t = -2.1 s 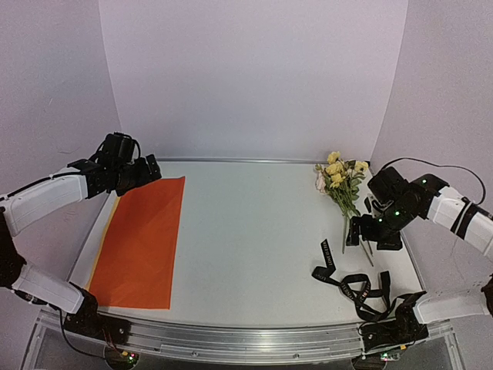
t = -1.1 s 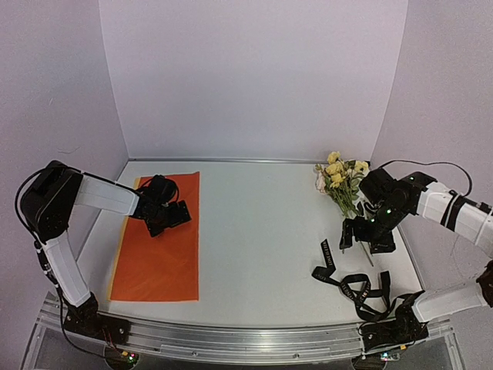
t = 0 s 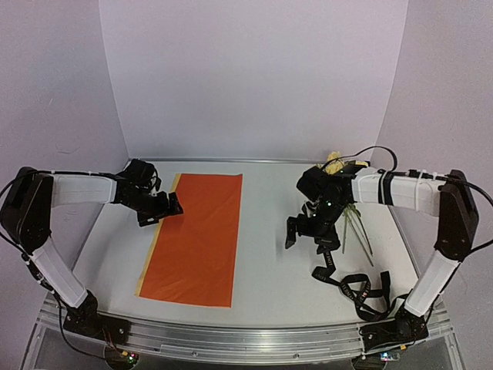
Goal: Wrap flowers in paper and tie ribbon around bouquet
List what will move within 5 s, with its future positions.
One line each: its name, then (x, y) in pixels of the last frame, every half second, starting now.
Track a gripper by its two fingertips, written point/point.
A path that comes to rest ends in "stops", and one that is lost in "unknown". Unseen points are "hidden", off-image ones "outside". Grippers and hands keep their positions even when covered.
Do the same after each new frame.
left gripper: (183, 213)/(151, 224) (183, 223)/(156, 231) (181, 224)/(154, 232) (180, 225)/(152, 233) (179, 227)/(159, 232) (179, 227)/(167, 232) (176, 226)/(168, 229) (172, 227)/(157, 231) (174, 228)/(162, 231) (173, 229)/(165, 231) (169, 234)/(159, 237)
right gripper: (287, 248)/(317, 253) (262, 241)/(293, 250) (250, 242)/(279, 251) (238, 242)/(264, 251) (232, 239)/(254, 248) (228, 237)/(245, 243) (226, 236)/(243, 243) (226, 236)/(242, 243) stops

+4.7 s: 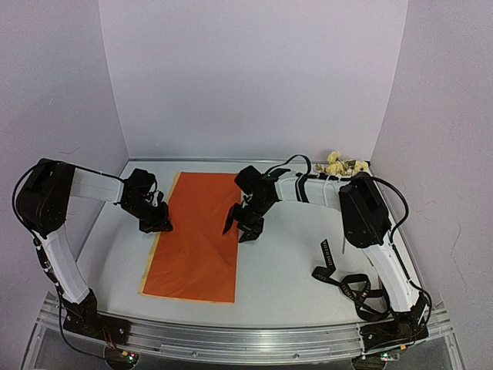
orange and yellow wrapping paper: (196, 238) (196, 238) (196, 238) (196, 238) (196, 238) (195, 238) (194, 238) (186, 232) (200, 234) (217, 239) (217, 239)
left gripper: (173, 229)/(166, 230) (168, 236)/(156, 240) (162, 247)/(148, 253) (160, 260)/(145, 267) (155, 271)/(140, 280) (159, 275)/(146, 283) (159, 274)/(150, 278) (186, 226)/(179, 230) (231, 226)/(225, 229) (260, 248)/(256, 250) (259, 252)/(255, 255)
right gripper: (223, 234)/(240, 242) (223, 234)/(239, 242) (223, 234)/(239, 242) (223, 234)/(239, 242) (222, 233)/(239, 242) (220, 232)/(237, 241) (220, 232)/(237, 241) (234, 228)/(255, 240) (257, 211)/(278, 229) (259, 198)/(274, 218) (249, 207)/(255, 219)

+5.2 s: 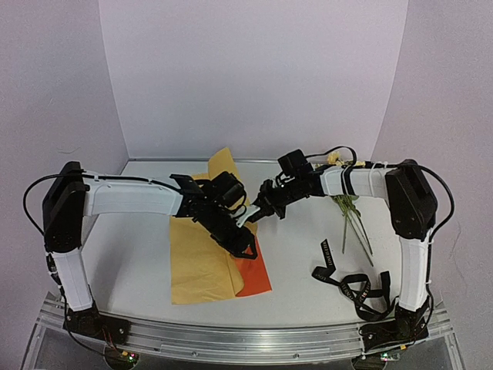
orange and yellow wrapping paper: (216, 239) (224, 238) (232, 237) (235, 236) (232, 234) (231, 232) (231, 230) (231, 231) (233, 234) (229, 237) (227, 237)
left gripper: (257, 255)/(253, 258) (238, 240)/(229, 246) (219, 225)/(204, 234) (203, 209)/(185, 218) (202, 203)/(185, 210) (219, 218)/(203, 224) (236, 232)/(221, 237) (232, 241)/(218, 245) (213, 247)/(200, 250) (200, 252)/(186, 255) (201, 240)/(186, 244)
right gripper: (248, 217)/(251, 221) (270, 223)/(274, 227) (294, 230)/(298, 234) (308, 241)/(313, 244) (303, 250)/(312, 251) (294, 238)/(303, 240) (286, 227)/(294, 229) (281, 231)/(290, 234) (277, 247)/(288, 250) (280, 251)/(299, 254) (311, 220)/(334, 226)

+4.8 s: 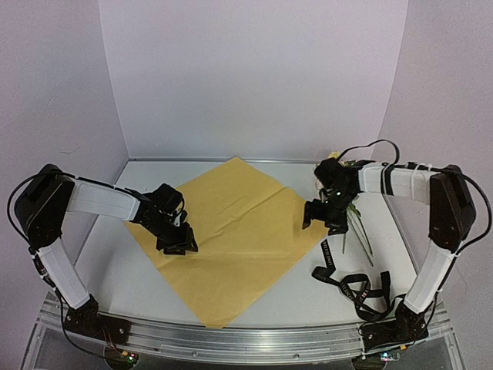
bunch of flowers: (344, 190) (344, 190) (344, 190) (344, 191) (345, 192) (348, 193) (349, 174) (320, 163) (285, 164) (271, 168) (265, 173)
left gripper: (197, 251)/(183, 254) (205, 229)/(190, 232) (212, 209)/(196, 213) (214, 205)/(198, 210) (215, 205)/(200, 210) (217, 201)/(203, 207) (220, 216)/(207, 221) (223, 219)/(209, 224) (225, 214)/(210, 219) (231, 214)/(217, 218) (239, 216)/(227, 219)
right gripper: (303, 228)/(328, 234) (319, 211)/(341, 216) (333, 197)/(353, 202) (334, 207)/(356, 211) (335, 213)/(349, 215) (339, 217)/(344, 217) (344, 197)/(348, 198) (314, 187)/(319, 189) (273, 187)/(279, 190) (256, 189)/(262, 192) (249, 193)/(255, 197)

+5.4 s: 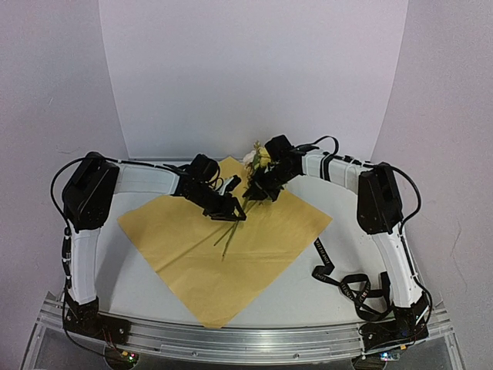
bunch of flowers: (260, 177) (260, 178) (261, 178) (267, 178) (268, 177) (274, 179) (275, 179) (275, 179) (276, 179) (273, 179) (268, 178)
left gripper: (246, 218)/(235, 220) (242, 217)/(235, 219) (241, 215)/(236, 217) (245, 209)/(240, 211) (247, 208)/(242, 210) (247, 219)/(243, 220) (249, 219)/(244, 221) (251, 219)/(246, 221) (253, 220)/(248, 221) (249, 218)/(245, 219) (246, 215)/(241, 216)
right gripper: (243, 197)/(250, 200) (262, 208)/(277, 217) (279, 218)/(298, 230) (288, 226)/(300, 233) (291, 229)/(300, 234) (294, 240)/(302, 245) (296, 243)/(305, 247) (298, 245)/(307, 250) (300, 248)/(309, 252) (293, 236)/(303, 240) (288, 226)/(299, 231)

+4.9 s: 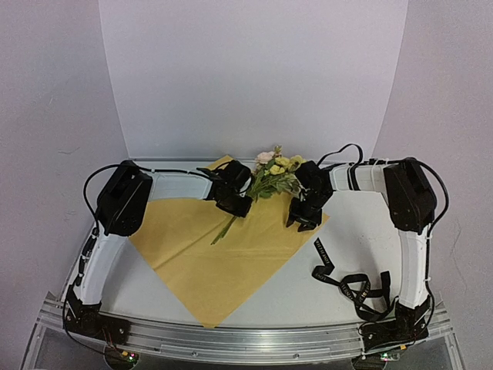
bunch of flowers: (270, 179) (260, 176) (250, 173) (243, 173) (241, 177) (239, 181) stops
left gripper: (246, 216)/(242, 217) (243, 211)/(237, 214) (239, 207)/(232, 211) (230, 208)/(222, 213) (213, 217)/(203, 222) (197, 225)/(185, 232) (183, 235)/(172, 242) (178, 235)/(167, 242) (175, 235)/(162, 244) (166, 242)/(153, 252) (160, 247)/(146, 257)
right gripper: (287, 226)/(298, 230) (291, 228)/(302, 233) (296, 229)/(306, 235) (289, 229)/(299, 234) (265, 225)/(275, 230) (240, 221)/(252, 225) (220, 228)/(231, 233) (216, 229)/(227, 235) (215, 235)/(228, 242) (225, 287)/(239, 292) (232, 321)/(246, 325)

